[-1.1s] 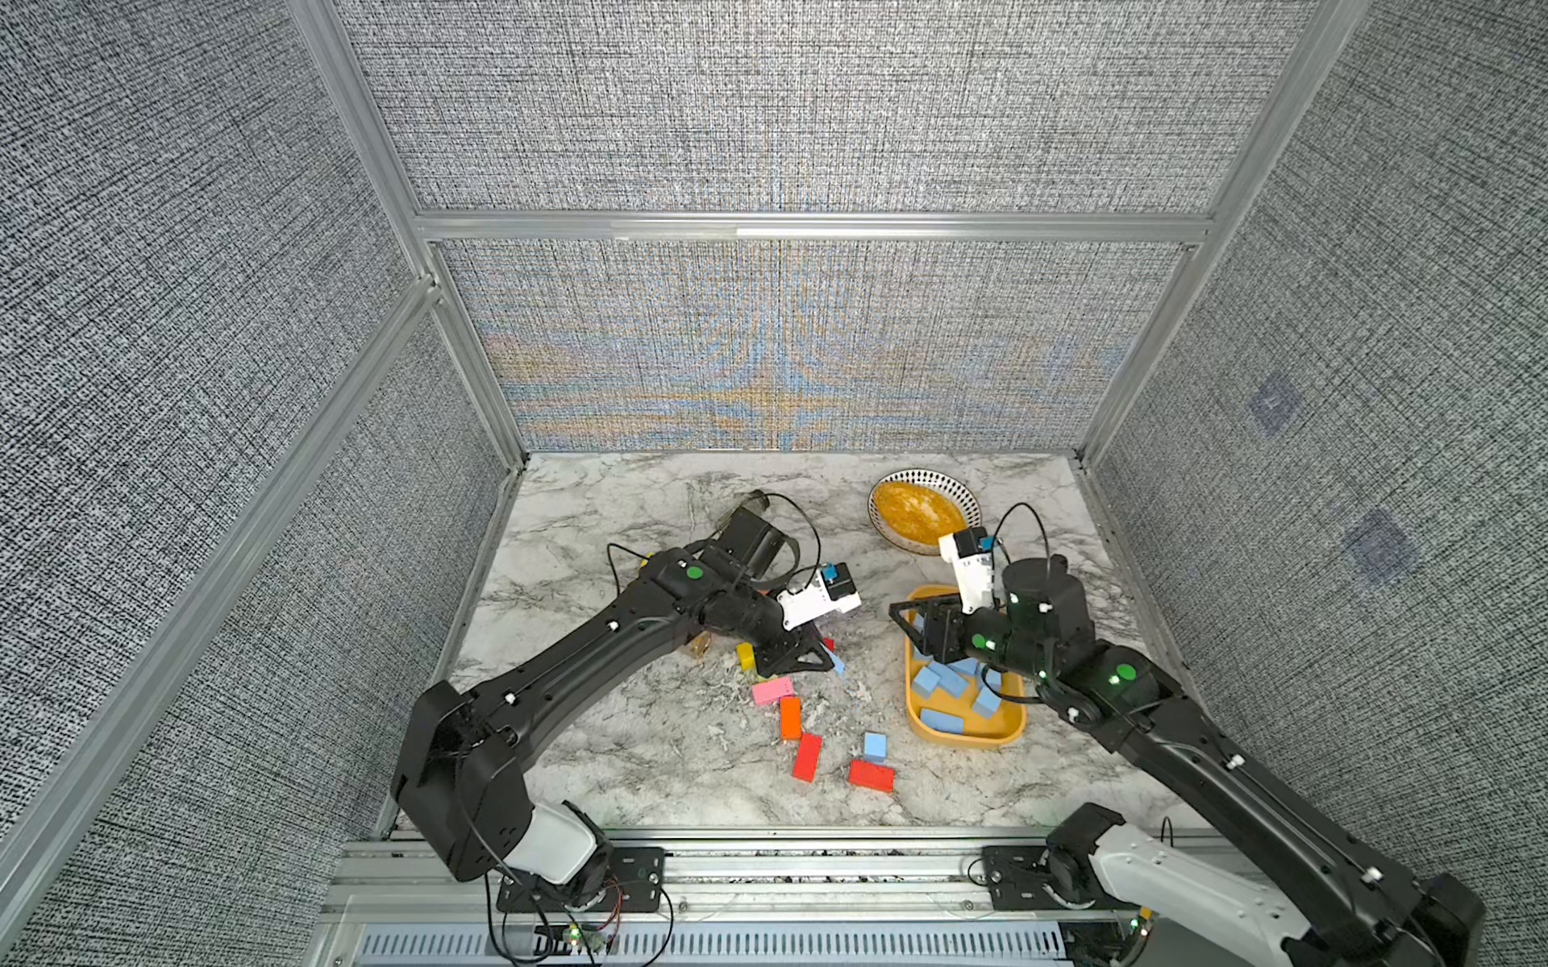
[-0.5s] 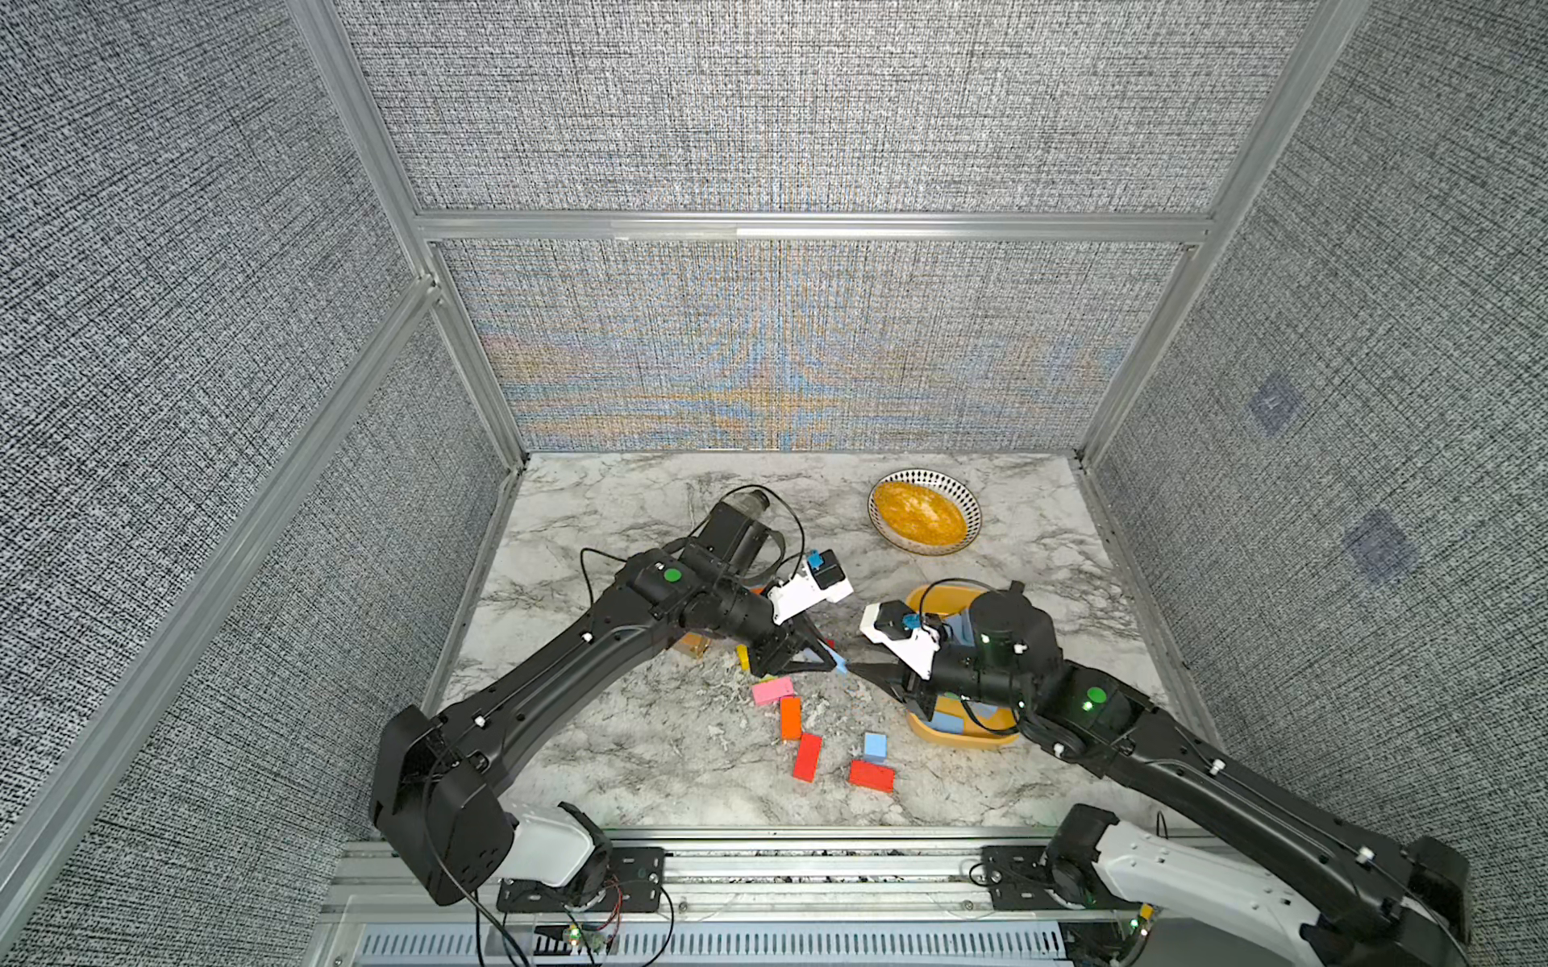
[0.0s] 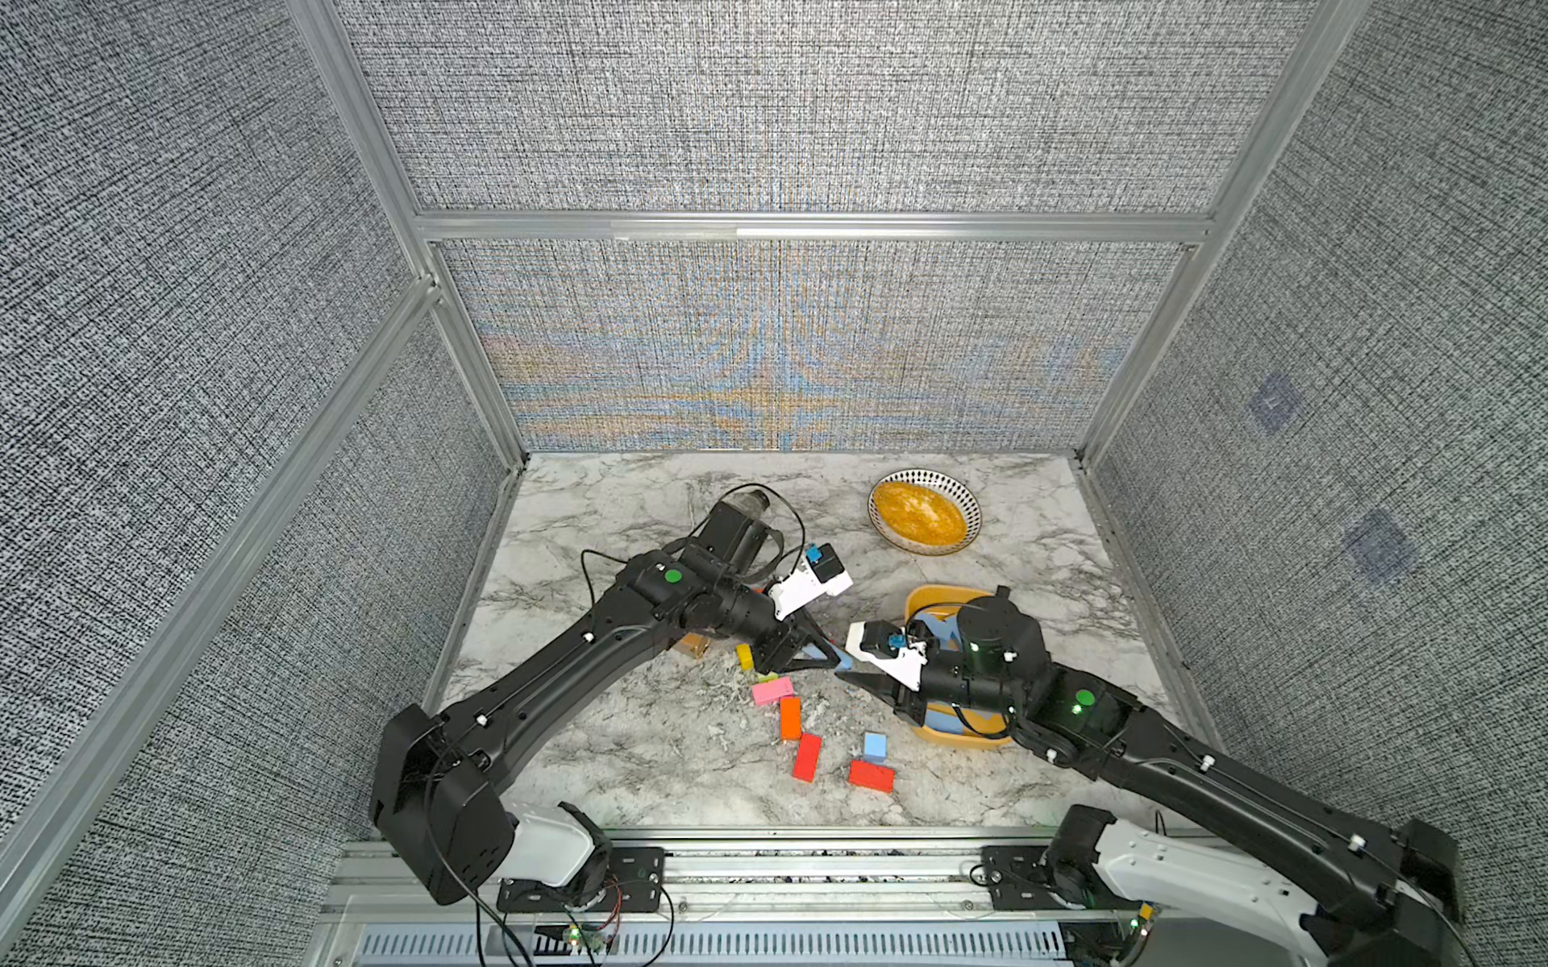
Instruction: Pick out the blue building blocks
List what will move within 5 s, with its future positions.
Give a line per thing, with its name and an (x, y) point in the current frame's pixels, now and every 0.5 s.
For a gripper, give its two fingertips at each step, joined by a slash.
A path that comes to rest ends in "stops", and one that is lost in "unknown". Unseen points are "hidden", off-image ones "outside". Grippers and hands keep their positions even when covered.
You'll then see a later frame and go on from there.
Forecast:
light blue rectangular block: (837, 658) (837, 653) (895, 630) (942, 616) (951, 623) (953, 626) hidden (953, 626) hidden hidden hidden
robot's left gripper: (829, 647)/(835, 661) (835, 645)/(840, 660) (798, 626)/(826, 661) (783, 621)/(816, 652) (779, 622)/(812, 654) (763, 617)/(800, 646) (719, 615)/(766, 638) stops
robot's right gripper: (835, 673)/(840, 651) (836, 659)/(837, 652) (871, 654)/(877, 647) (941, 635)/(948, 636) (943, 637)/(952, 641) (929, 624)/(952, 630) (850, 720)/(878, 727) (853, 736)/(887, 747) (860, 741)/(883, 747) (868, 665)/(887, 671) (967, 639)/(986, 647)

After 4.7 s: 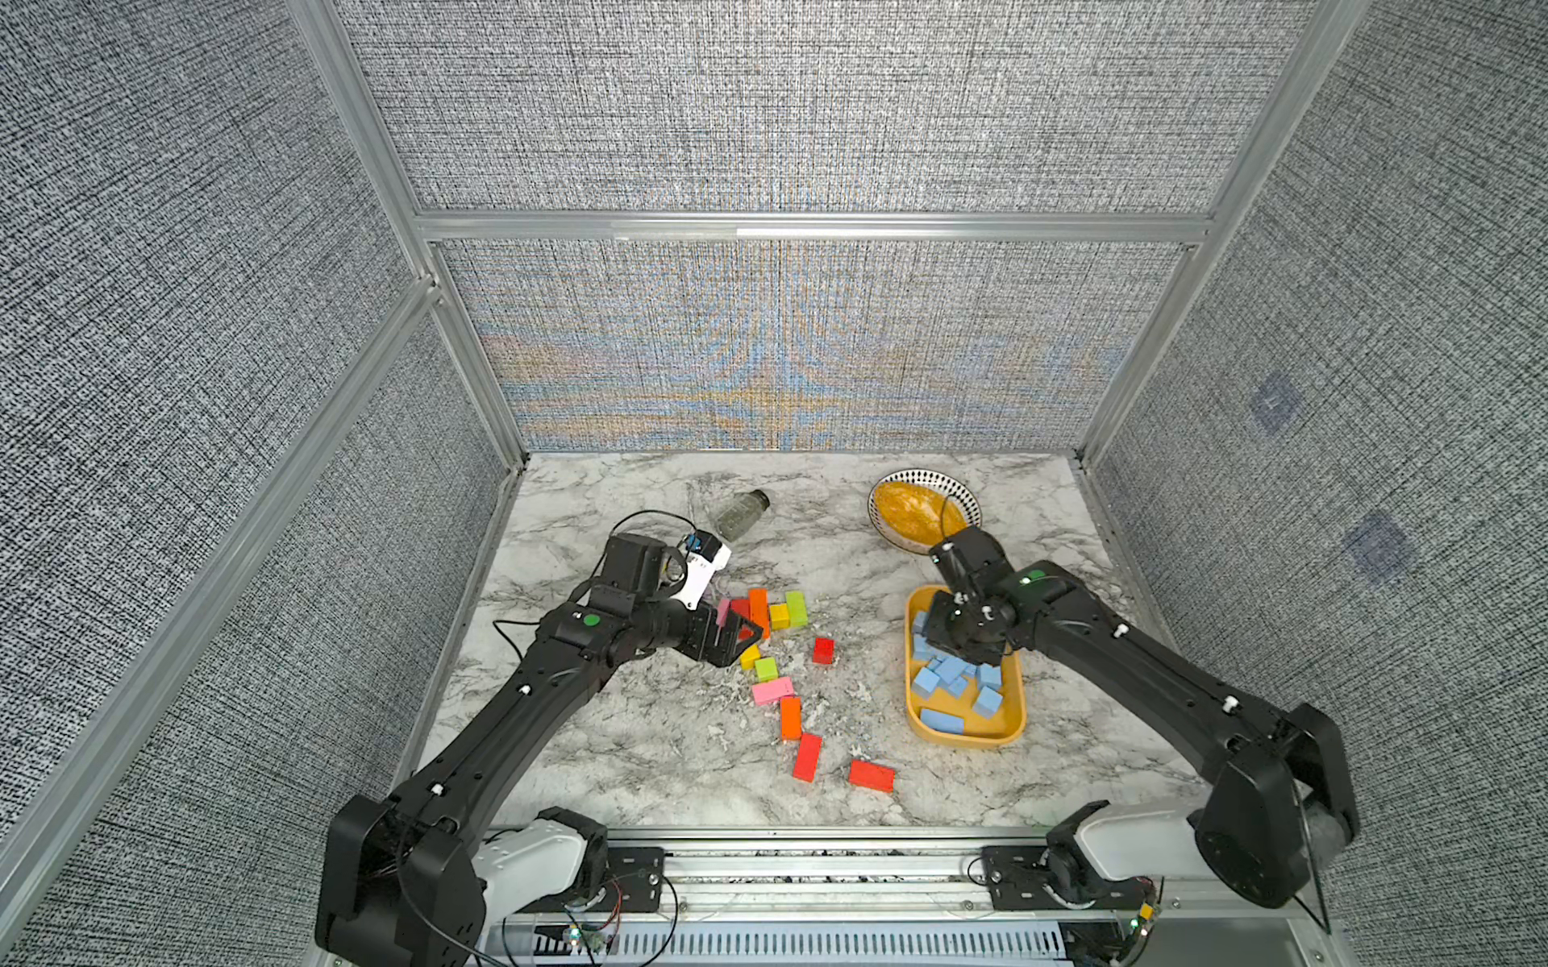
light blue rectangular block: hidden (953, 626) (953, 626) (953, 626) (933, 624) (893, 624) stops
light blue cube: hidden (989, 674) (989, 674) (989, 674) (964, 673) (929, 670) stops
yellow rectangular tray: (963, 665) (963, 665) (963, 665) (963, 665) (937, 665) (907, 665) stops
robot's left gripper: (712, 610)/(759, 632) (712, 610)/(759, 632) (711, 609)/(758, 631) (711, 609)/(758, 632) (709, 607)/(756, 629) (681, 581)/(736, 603) (561, 597)/(626, 592) stops
robot's right gripper: (931, 637)/(949, 644) (966, 642)/(984, 649) (963, 668)/(983, 676) (1001, 628)/(1045, 652) (962, 624)/(1000, 646) (933, 564)/(988, 585) (993, 573)/(1055, 584) (1001, 587)/(1065, 593) (987, 592)/(1047, 594) (987, 579)/(1046, 579) (986, 578)/(1045, 578)

